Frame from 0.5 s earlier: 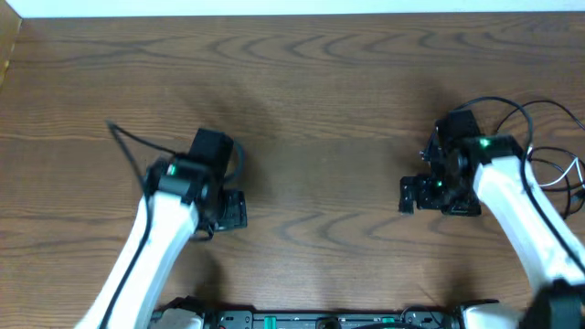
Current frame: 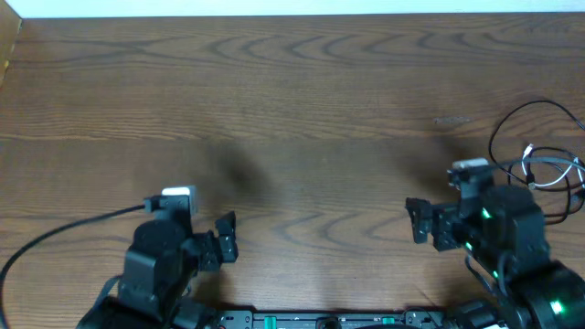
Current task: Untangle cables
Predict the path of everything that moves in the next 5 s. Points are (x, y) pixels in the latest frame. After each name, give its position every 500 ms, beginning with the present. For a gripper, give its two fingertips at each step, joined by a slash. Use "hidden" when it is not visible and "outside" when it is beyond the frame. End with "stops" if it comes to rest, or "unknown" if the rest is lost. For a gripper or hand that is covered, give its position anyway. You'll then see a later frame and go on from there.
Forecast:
robot's right gripper: (407, 201)/(457, 192) (412, 205)/(463, 195) (413, 203)/(465, 194) (463, 153)/(521, 157) (454, 170)/(508, 172) (457, 173)/(509, 178) (447, 181)/(500, 184) stops

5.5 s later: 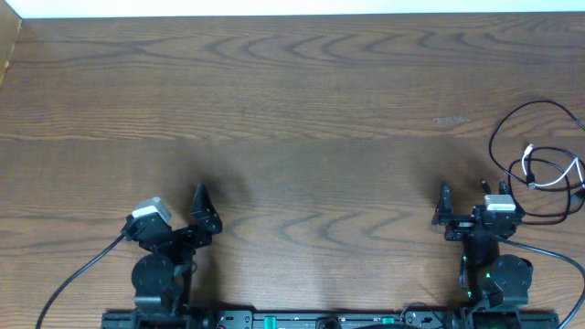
robot's left gripper: (159, 200)/(202, 187) (169, 187)/(215, 184) (169, 187)/(216, 185) (169, 187)/(216, 185) (181, 185)/(227, 187) (187, 182)/(235, 191) stops

